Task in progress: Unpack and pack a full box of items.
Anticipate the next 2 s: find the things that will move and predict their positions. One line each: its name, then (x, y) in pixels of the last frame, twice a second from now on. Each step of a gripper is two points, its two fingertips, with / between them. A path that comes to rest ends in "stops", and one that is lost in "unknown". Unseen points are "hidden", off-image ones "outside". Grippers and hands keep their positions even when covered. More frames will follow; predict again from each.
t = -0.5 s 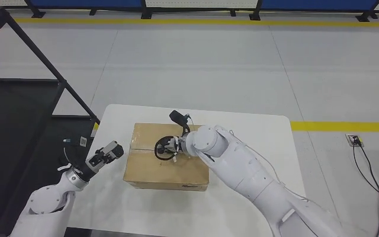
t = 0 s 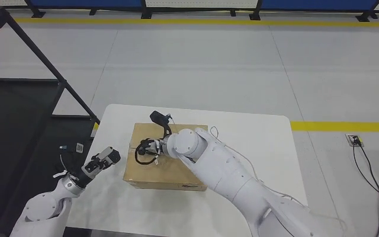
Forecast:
robot's left gripper: (117, 152)/(110, 148) (119, 151)/(112, 147) (123, 150)/(117, 146) stops
robot's right gripper: (138, 146)/(138, 146) (141, 146)/(142, 146) (153, 143)/(154, 143) (167, 146)/(167, 146) (183, 145)/(183, 145)

